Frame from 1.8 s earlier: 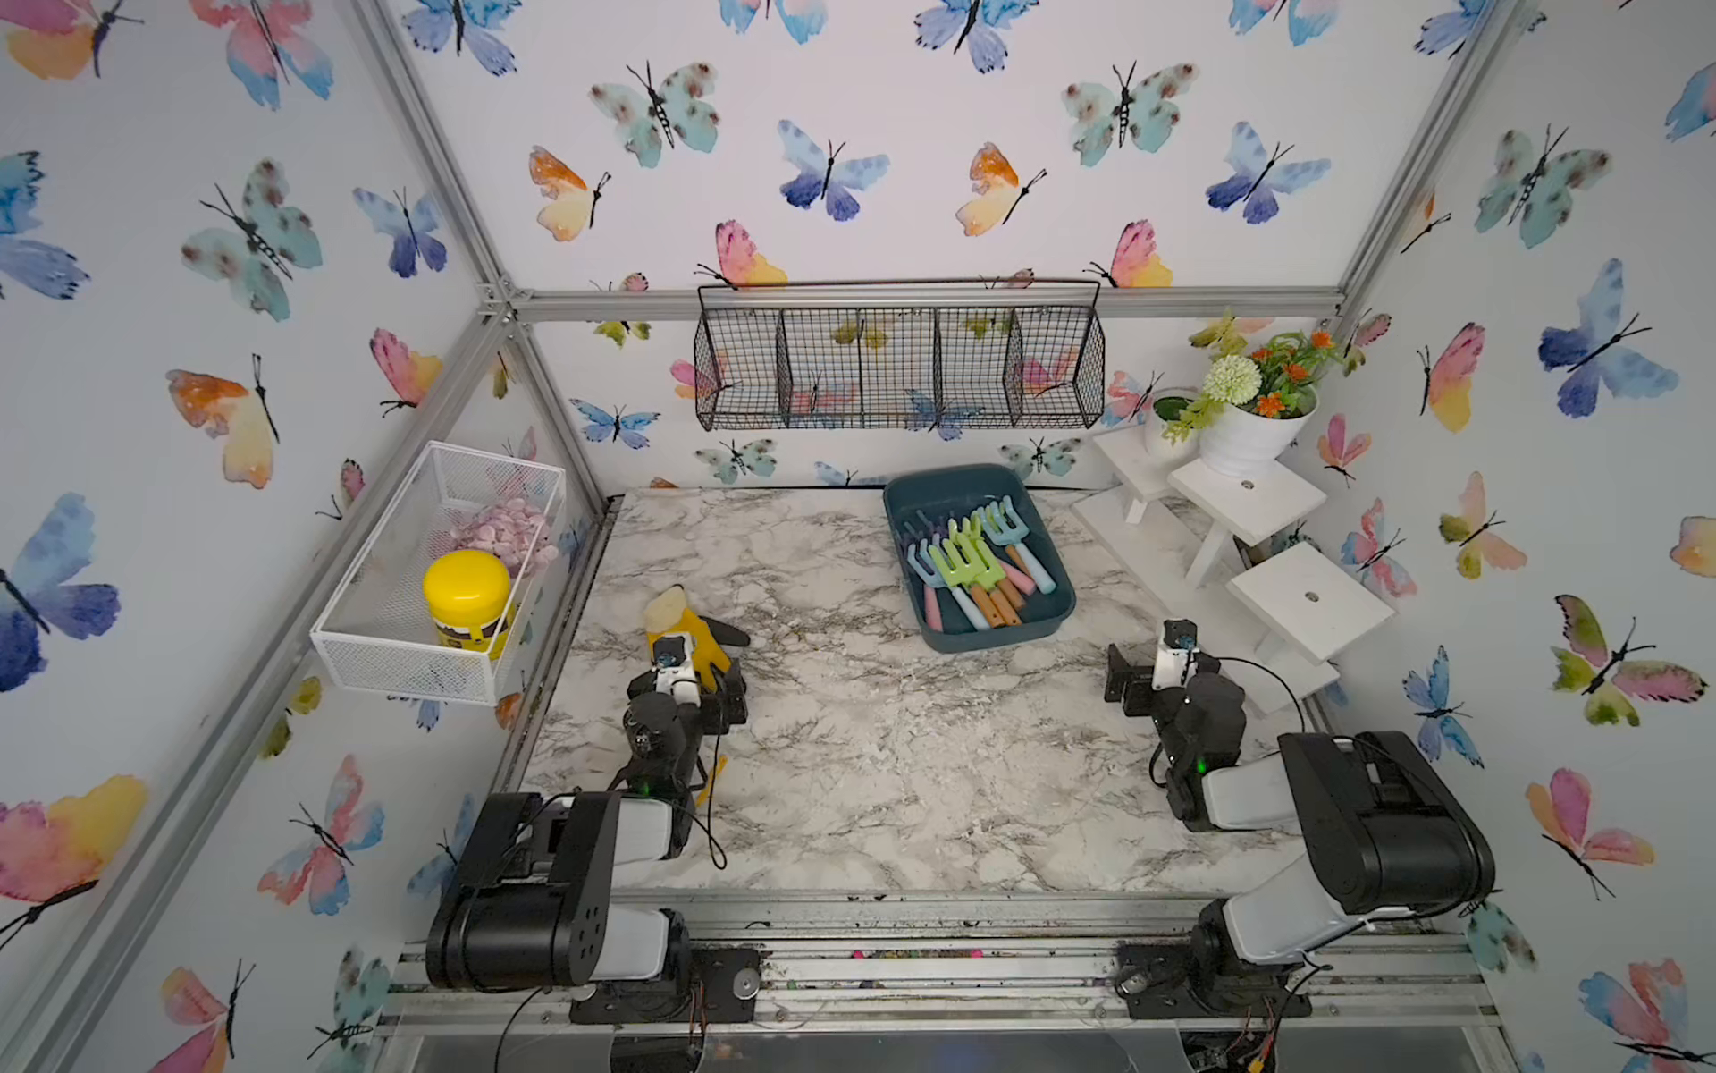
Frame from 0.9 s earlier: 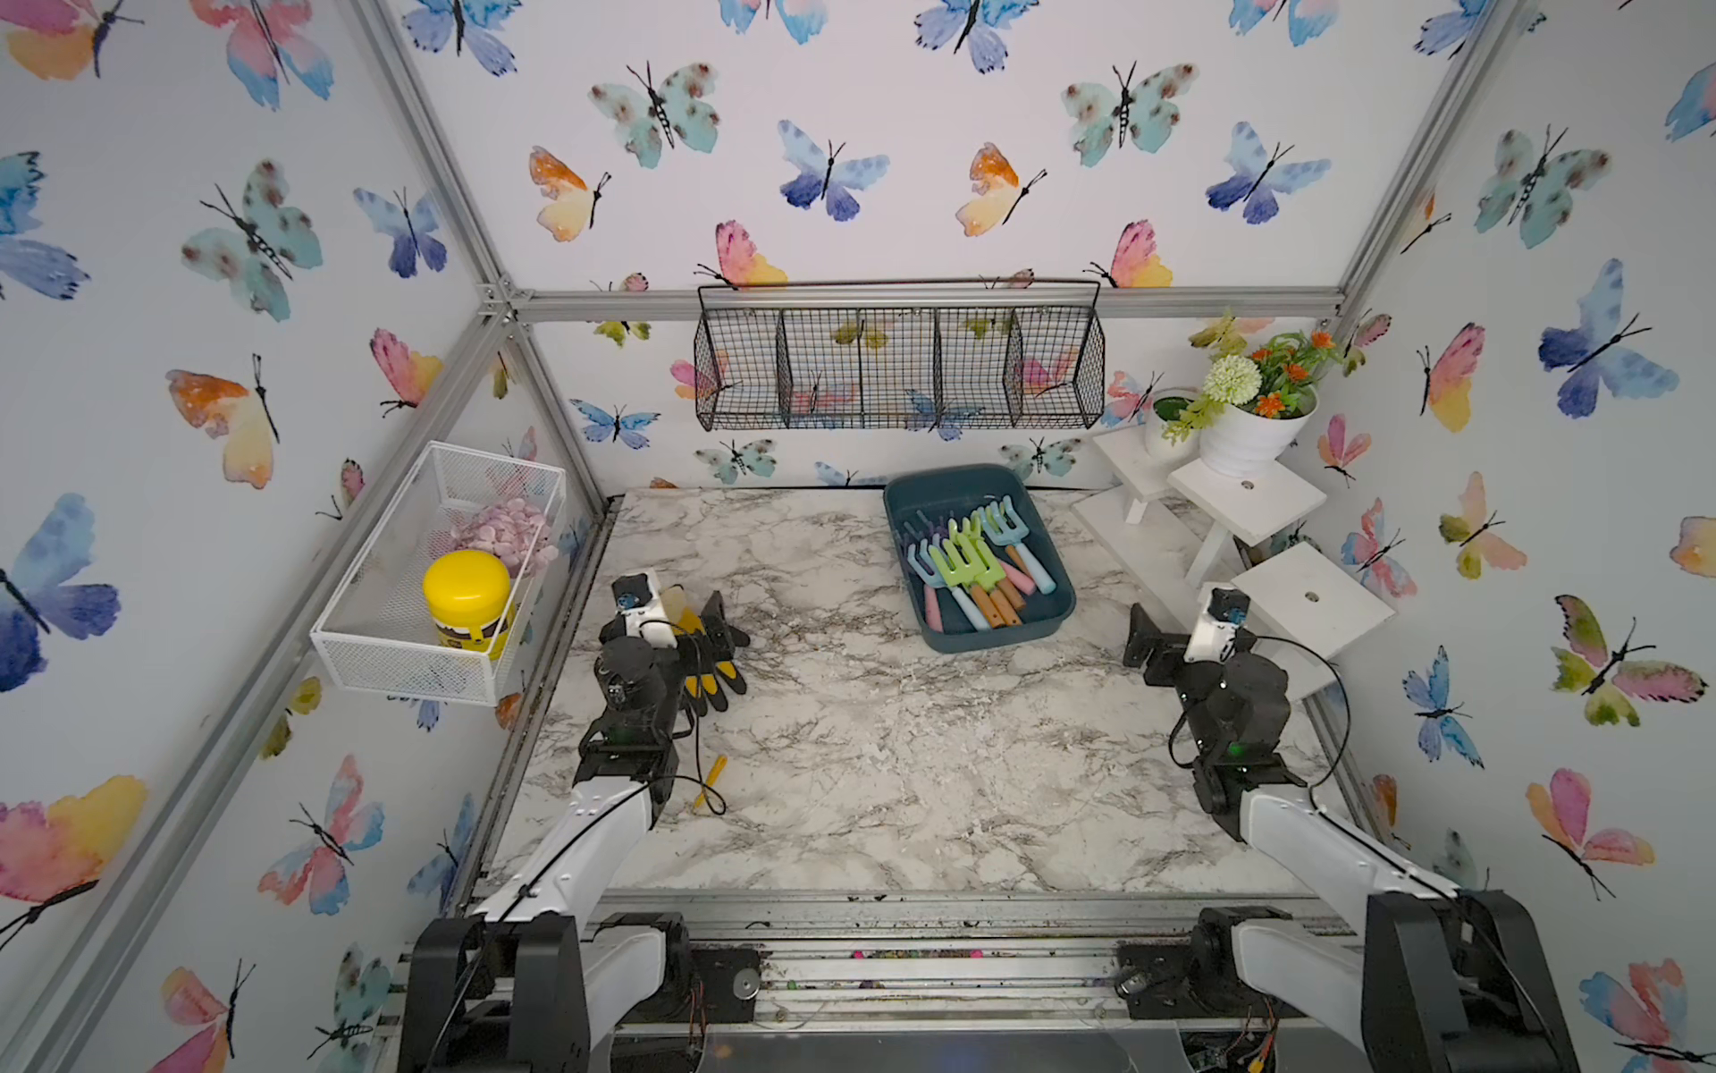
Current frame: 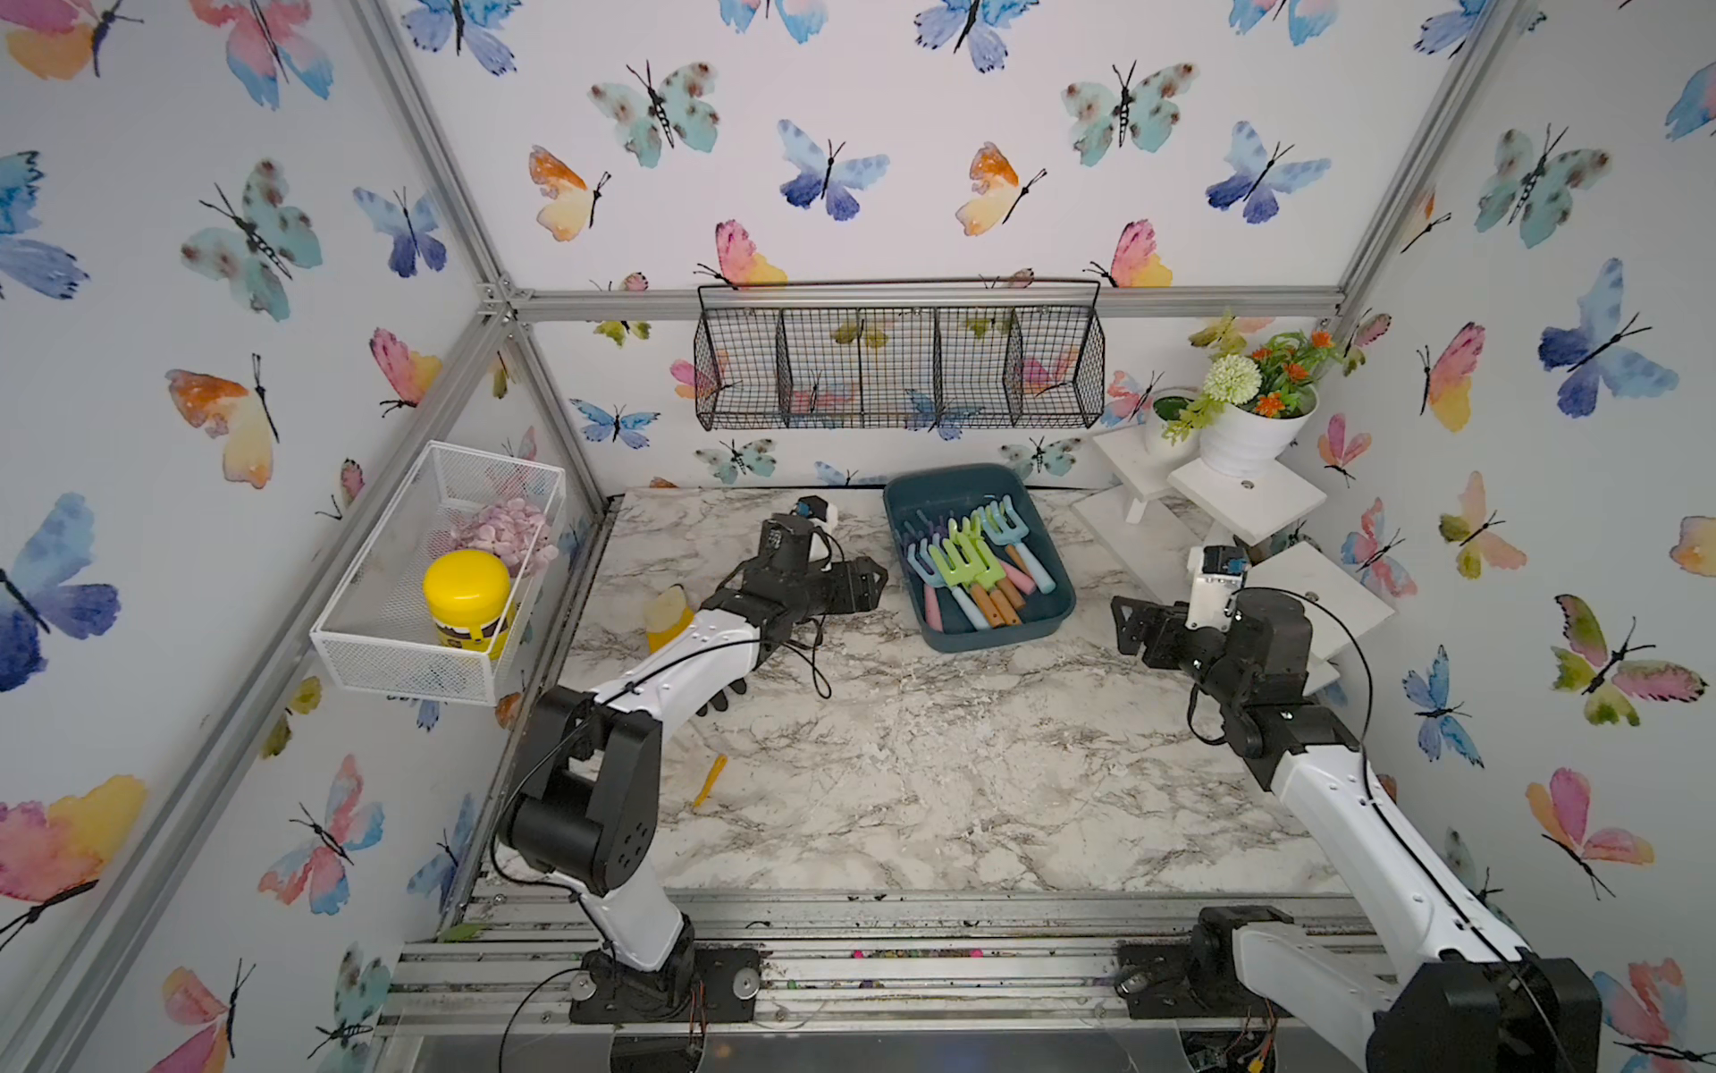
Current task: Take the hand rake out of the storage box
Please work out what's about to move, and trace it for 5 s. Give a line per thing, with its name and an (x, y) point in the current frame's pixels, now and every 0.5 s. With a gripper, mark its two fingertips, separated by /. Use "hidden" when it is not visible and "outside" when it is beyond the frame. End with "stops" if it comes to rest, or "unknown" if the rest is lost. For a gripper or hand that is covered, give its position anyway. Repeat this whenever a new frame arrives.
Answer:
teal storage box: (979, 555) (979, 555) (980, 557) (973, 573) (941, 605) (915, 639) (905, 661) stops
green fork with wooden handle: (971, 577) (971, 577) (970, 579) (952, 598) (917, 633) (891, 669) (880, 690) stops
green fork with wooden handle: (987, 571) (987, 571) (986, 574) (973, 596) (941, 633) (914, 674) (902, 698) stops
green rake with wooden handle: (989, 563) (989, 563) (990, 565) (981, 581) (950, 614) (927, 650) (918, 671) stops
left gripper: (882, 596)/(885, 566) (905, 596)/(898, 582) (924, 596)/(908, 596) (910, 609)/(897, 609) (877, 647)/(864, 647) (845, 691)/(831, 691) (830, 717)/(816, 717) (835, 717)/(813, 717) (826, 732)/(812, 707) (811, 763)/(808, 712) (802, 785)/(802, 727)
right gripper: (1118, 649)/(1113, 598) (1118, 653)/(1110, 603) (1118, 657)/(1107, 606) (1118, 659)/(1106, 608) (1117, 666)/(1102, 615) (1113, 678)/(1091, 628) (1110, 688)/(1079, 640) (1076, 702)/(1039, 660) (1009, 708)/(978, 668) (932, 725)/(910, 687) (891, 743)/(873, 708)

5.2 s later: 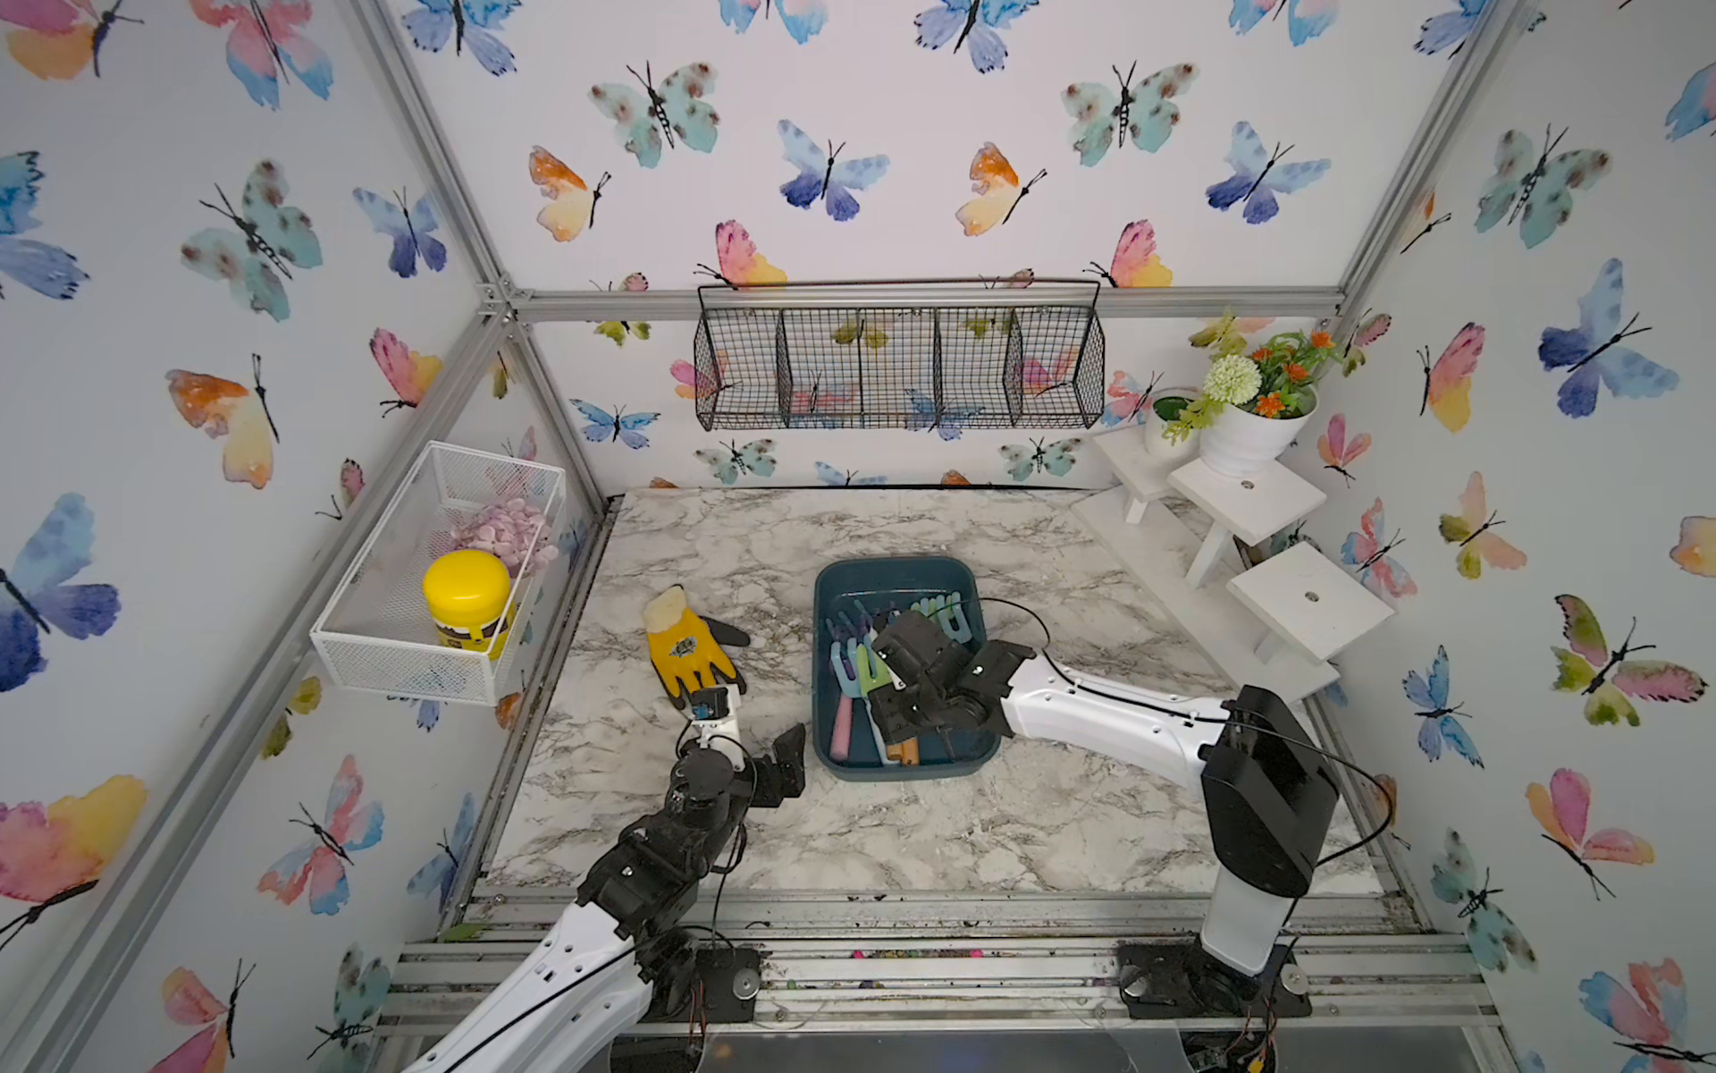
green fork with wooden handle: (882, 695) (882, 695) (882, 695) (882, 695) (885, 692) (916, 664) (964, 621) (1005, 577) (1003, 568) stops
right gripper: (890, 740)/(871, 705) (882, 735)/(863, 705) (882, 737)/(866, 712) (882, 734)/(871, 717) (892, 727)/(882, 716) (927, 698)/(915, 688) (976, 654)/(962, 645) (1016, 606)/(1003, 598) (1014, 593)/(1000, 586) stops

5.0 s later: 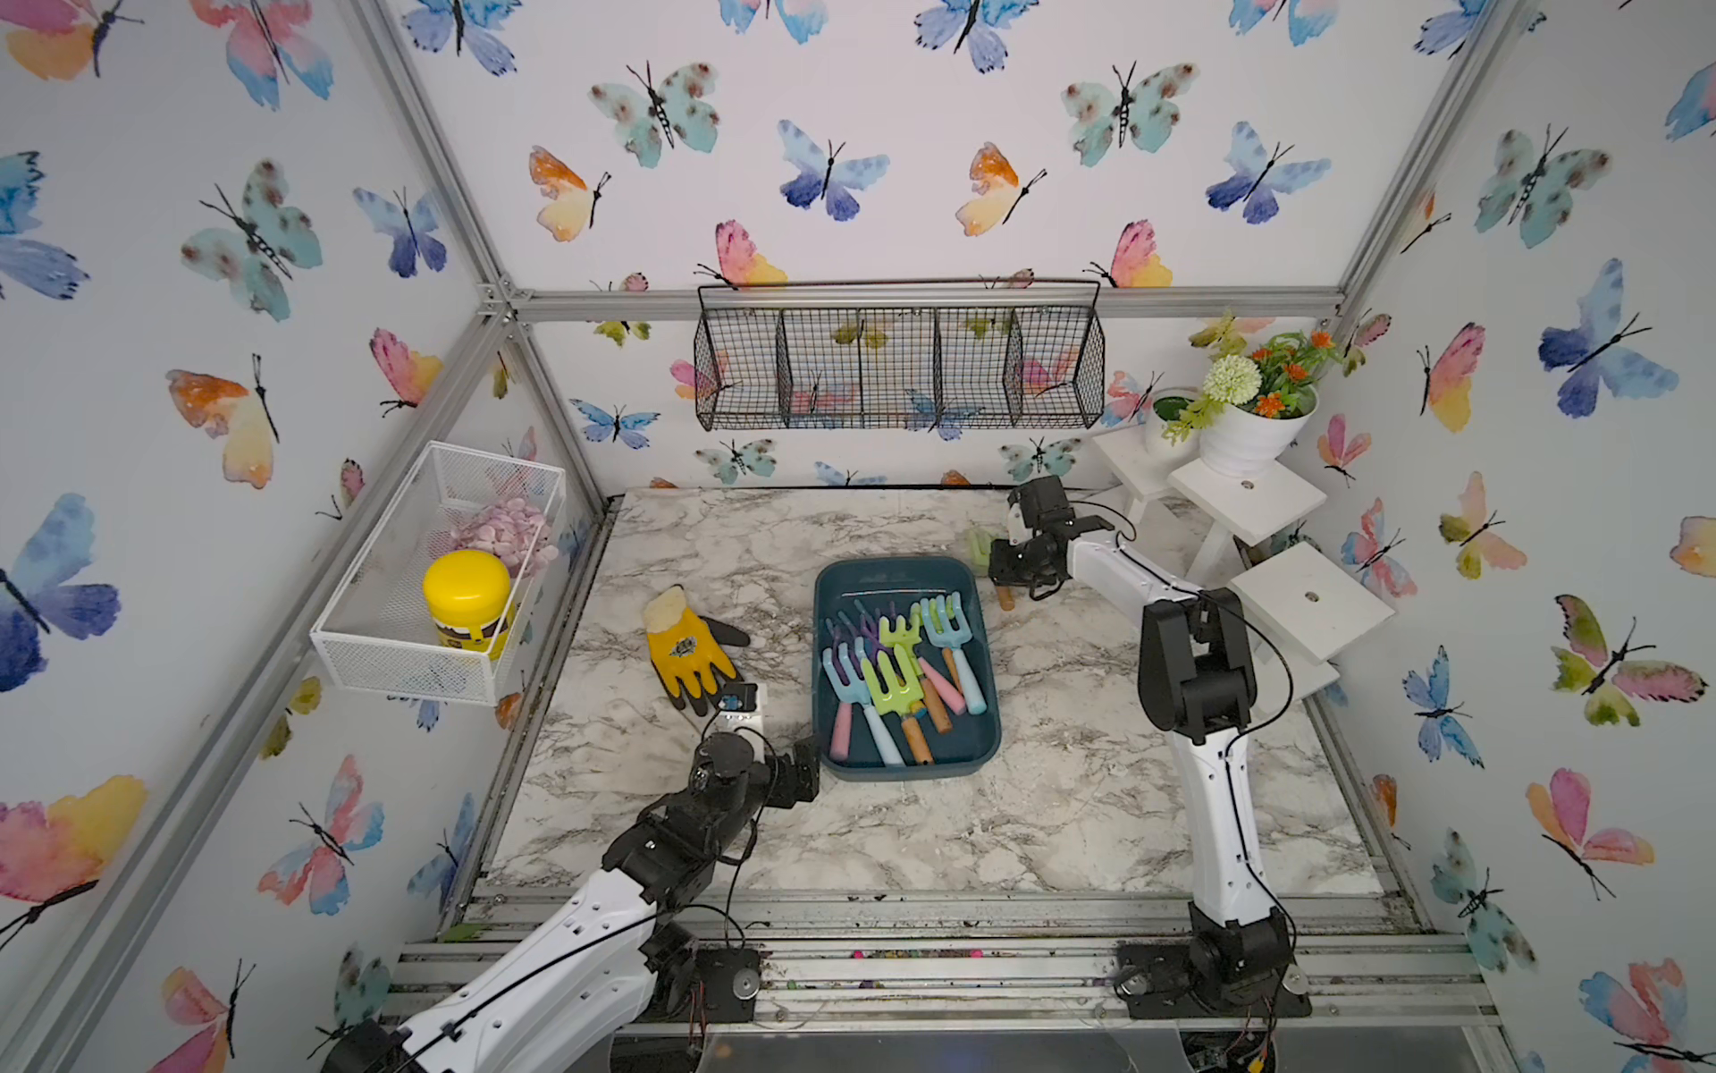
left gripper: (818, 794)/(818, 738) (818, 794)/(818, 738) (822, 785)/(820, 729) (825, 760)/(820, 707) (820, 765)/(816, 712) (811, 778)/(812, 724) stops
right gripper: (1011, 585)/(992, 577) (1009, 603)/(990, 588) (1002, 624)/(989, 594) (972, 689)/(950, 660) (937, 725)/(915, 700) (925, 745)/(904, 723) (925, 745)/(910, 730) stops

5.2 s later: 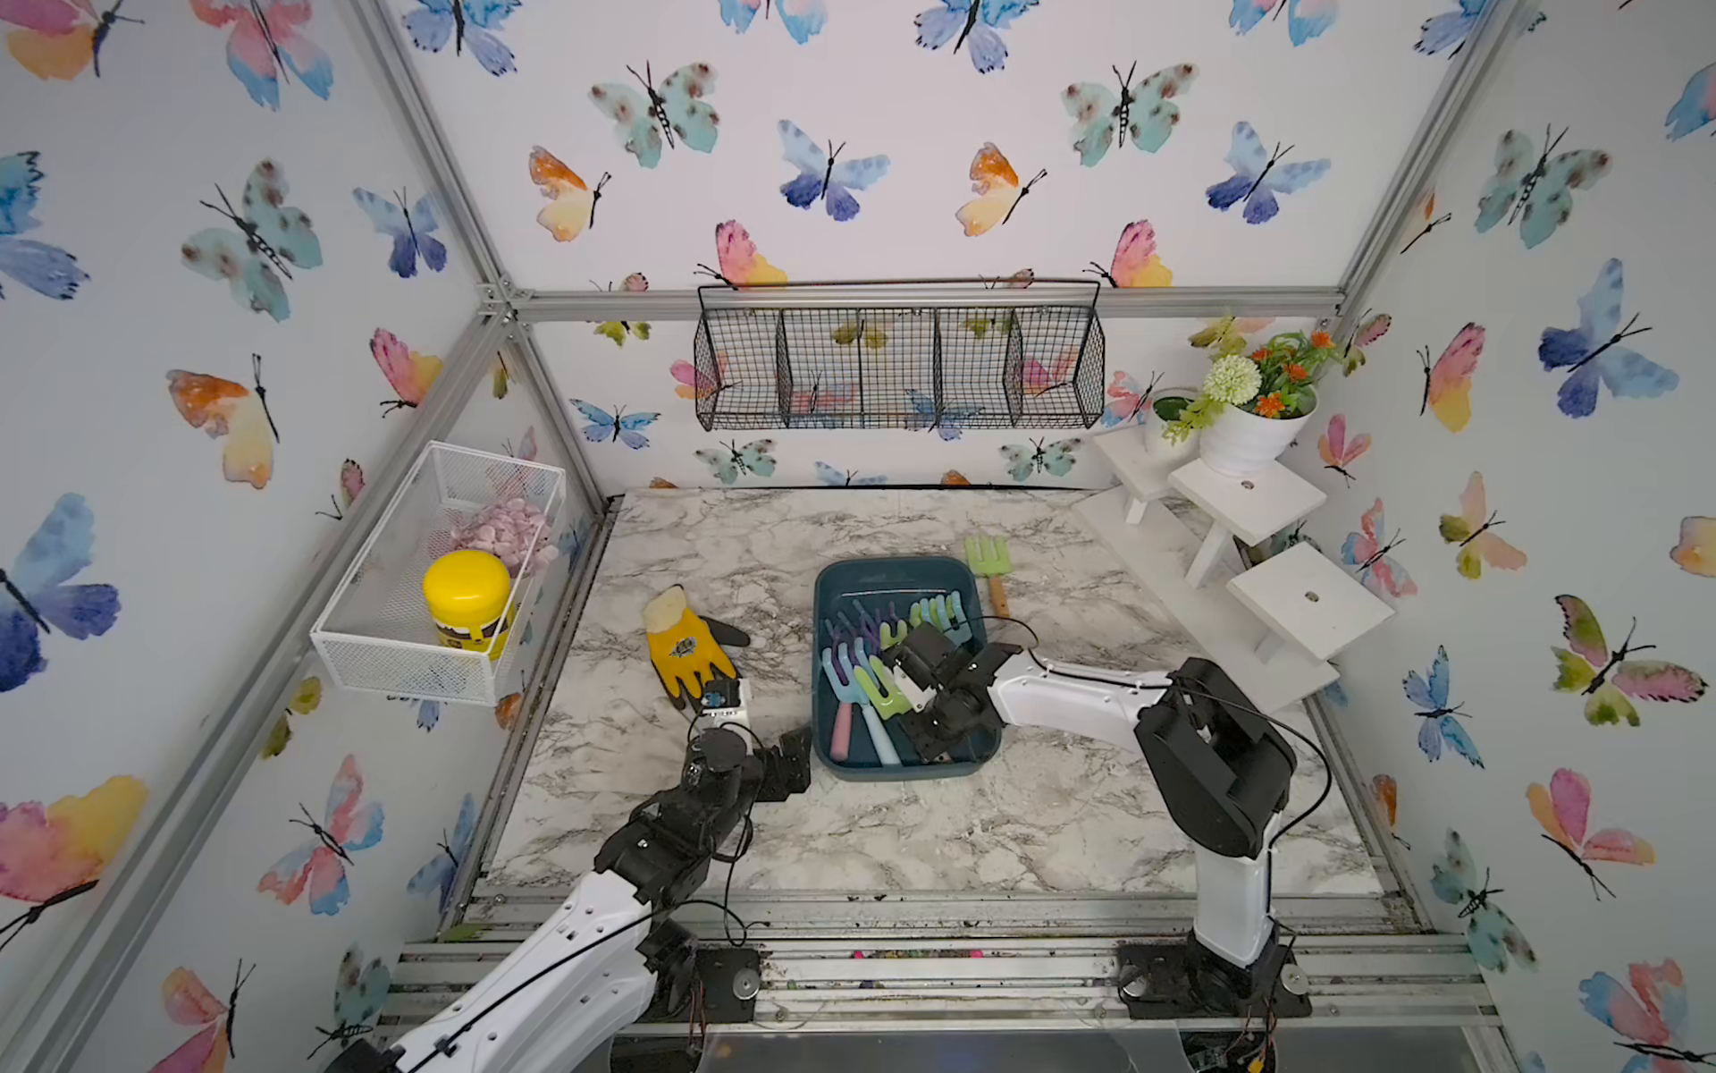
green fork with wooden handle: (901, 705) (904, 681) (963, 623) (1034, 564) (1037, 555) (1034, 563) stops
left gripper: (807, 783)/(810, 730) (812, 778)/(812, 724) (823, 767)/(821, 714) (838, 760)/(840, 708) (875, 723)/(881, 676) (912, 675)/(914, 633) (923, 678)/(926, 636) (925, 679)/(928, 636) (923, 676)/(929, 632) (920, 673)/(930, 628) (893, 687)/(909, 630)
right gripper: (930, 743)/(920, 732) (936, 722)/(925, 716) (987, 669)/(974, 662) (1046, 608)/(1031, 603) (1048, 592)/(1034, 586) (1045, 596)/(1031, 590) (1046, 599)/(1033, 593) (1046, 597)/(1033, 591) (1047, 599)/(1030, 590) (1048, 604)/(1027, 590) (1046, 614)/(1038, 579)

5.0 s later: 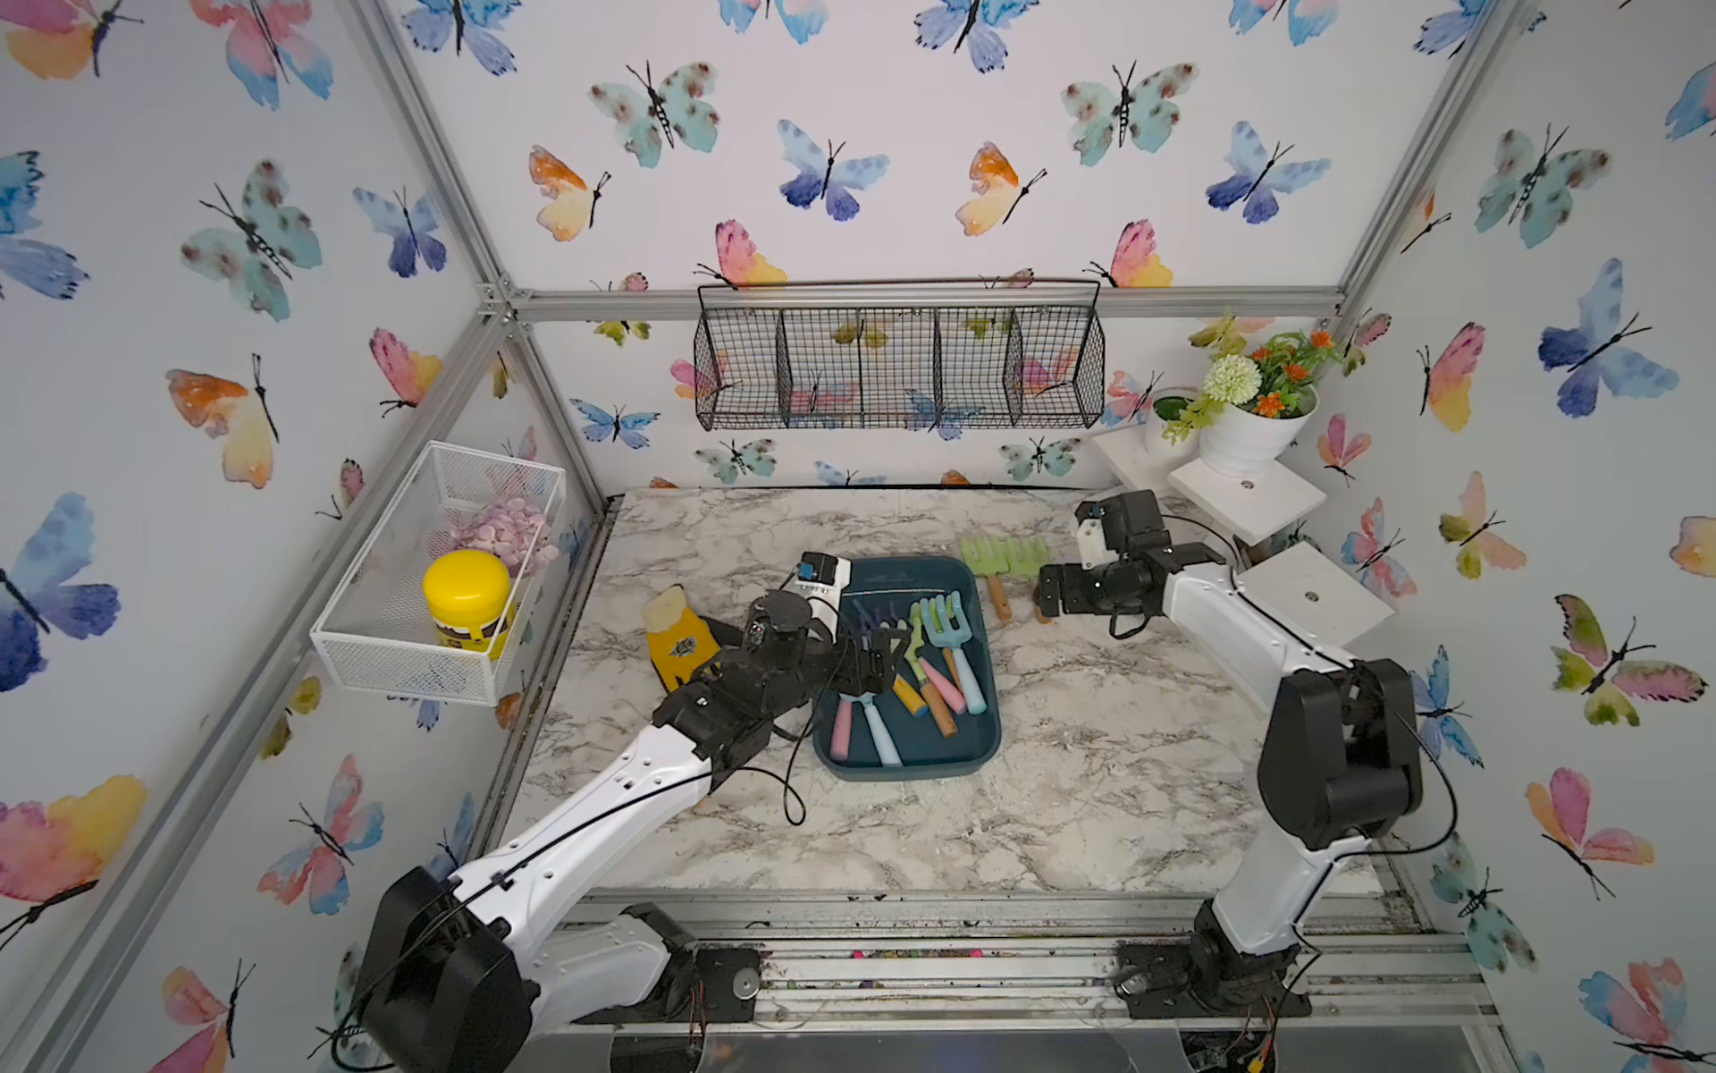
green rake with wooden handle: (920, 676) (920, 676) (920, 676) (920, 676) (920, 676) (919, 676) (915, 677) (914, 666) (929, 641) (972, 626) (1060, 601)
left gripper: (893, 687)/(909, 630) (855, 731)/(867, 674) (822, 765)/(827, 705) (810, 775)/(812, 716) (813, 773)/(816, 714) (815, 770)/(818, 711) (816, 770)/(818, 711) (818, 770)/(818, 710) (830, 755)/(835, 695) (865, 721)/(879, 666) (918, 704)/(931, 657)
right gripper: (1046, 614)/(1038, 579) (1034, 675)/(1014, 640) (987, 709)/(964, 677) (956, 715)/(936, 688) (943, 712)/(924, 690) (936, 710)/(920, 694) (934, 710)/(921, 701) (938, 704)/(924, 697) (951, 684)/(937, 679) (989, 666)/(973, 661) (1070, 633)/(1054, 628)

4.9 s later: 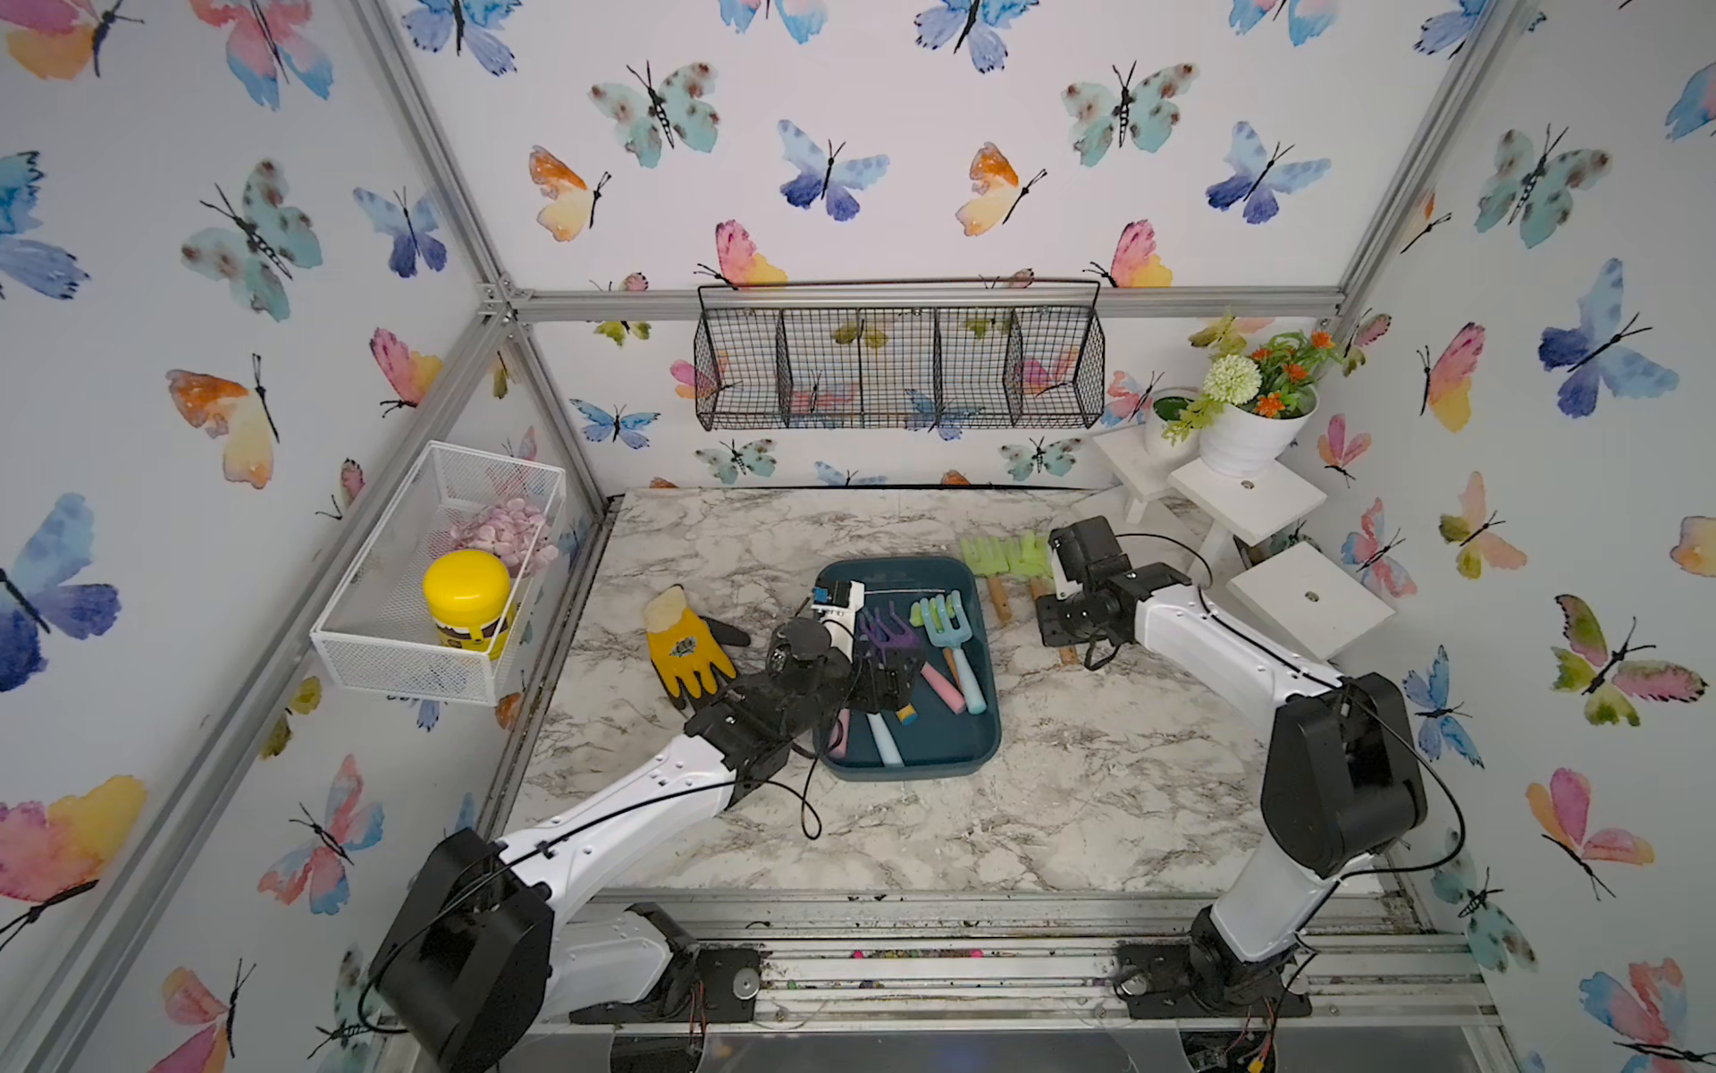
green rake with wooden handle: (1054, 606) (1086, 579) (1083, 563) stops
left gripper: (906, 705)/(920, 657) (965, 697)/(976, 655) (988, 716)/(1003, 672) (989, 724)/(1010, 681) (989, 726)/(1009, 681) (986, 726)/(1006, 679) (971, 725)/(992, 675) (912, 732)/(924, 677) (833, 755)/(828, 697) (817, 767)/(810, 710) (812, 767)/(807, 708)
right gripper: (1064, 638)/(1048, 633) (1094, 612)/(1078, 606) (1091, 591)/(1075, 586) (1086, 587)/(1071, 582) (1088, 592)/(1069, 585) (1084, 596)/(1064, 581) (1078, 606)/(1060, 580) (1062, 635)/(1048, 601) (988, 683)/(969, 644) (929, 717)/(907, 682) (896, 735)/(871, 703)

